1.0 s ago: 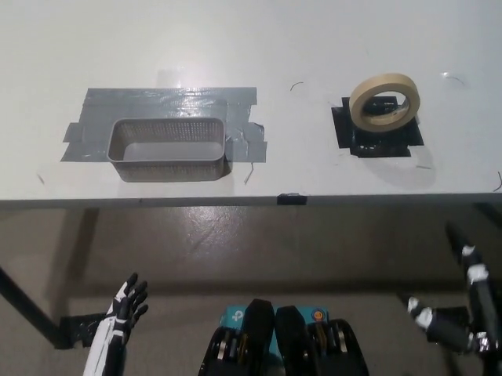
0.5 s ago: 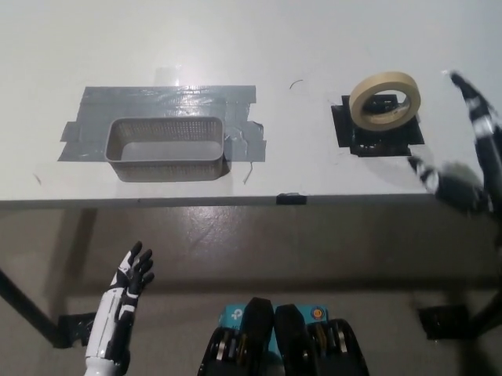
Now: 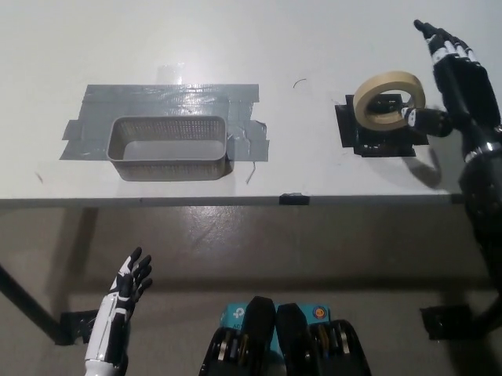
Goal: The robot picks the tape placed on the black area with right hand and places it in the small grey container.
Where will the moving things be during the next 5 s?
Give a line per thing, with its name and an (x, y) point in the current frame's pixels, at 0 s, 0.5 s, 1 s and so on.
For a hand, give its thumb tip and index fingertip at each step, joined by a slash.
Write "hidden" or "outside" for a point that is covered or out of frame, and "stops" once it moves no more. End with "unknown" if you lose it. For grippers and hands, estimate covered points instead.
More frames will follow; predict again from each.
beige masking tape roll: (387, 101) (387, 101) (387, 101) (387, 101) (387, 101) (387, 101) (395, 104) (357, 79) (257, 50) (198, 87) (183, 133)
left robot hand: (128, 275)/(140, 248) (130, 277)/(140, 251) (130, 278)/(139, 251) (129, 279)/(139, 253) (130, 280)/(138, 253) (131, 280)/(140, 254) (133, 281)/(141, 255) (139, 291)/(146, 266) (147, 293)/(155, 266) (165, 296)/(173, 267) (178, 303)/(183, 271)
right robot hand: (401, 112)/(416, 22) (398, 123)/(406, 44) (388, 112)/(394, 29) (377, 118)/(382, 38) (384, 122)/(385, 53) (382, 110)/(381, 64) (395, 104)/(393, 66) (362, 82)/(357, 27) (265, 54)/(252, 9) (204, 87)/(193, 50) (183, 127)/(176, 95)

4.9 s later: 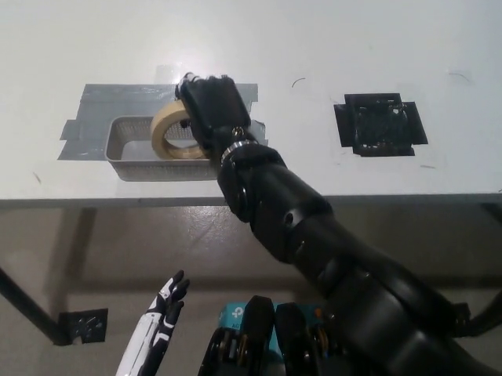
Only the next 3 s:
beige masking tape roll: (184, 131) (180, 142) (184, 143) (183, 143) (182, 143) (171, 143) (165, 145)
left robot hand: (177, 303)/(182, 271) (183, 300)/(187, 269) (183, 302)/(187, 270) (182, 302)/(186, 271) (180, 298)/(184, 268) (173, 284)/(177, 255) (155, 273)/(163, 244)
right robot hand: (182, 124)/(177, 92) (187, 142)/(171, 106) (192, 145)/(174, 91) (215, 143)/(196, 85) (280, 121)/(257, 45) (355, 280)/(347, 183) (347, 324)/(380, 244)

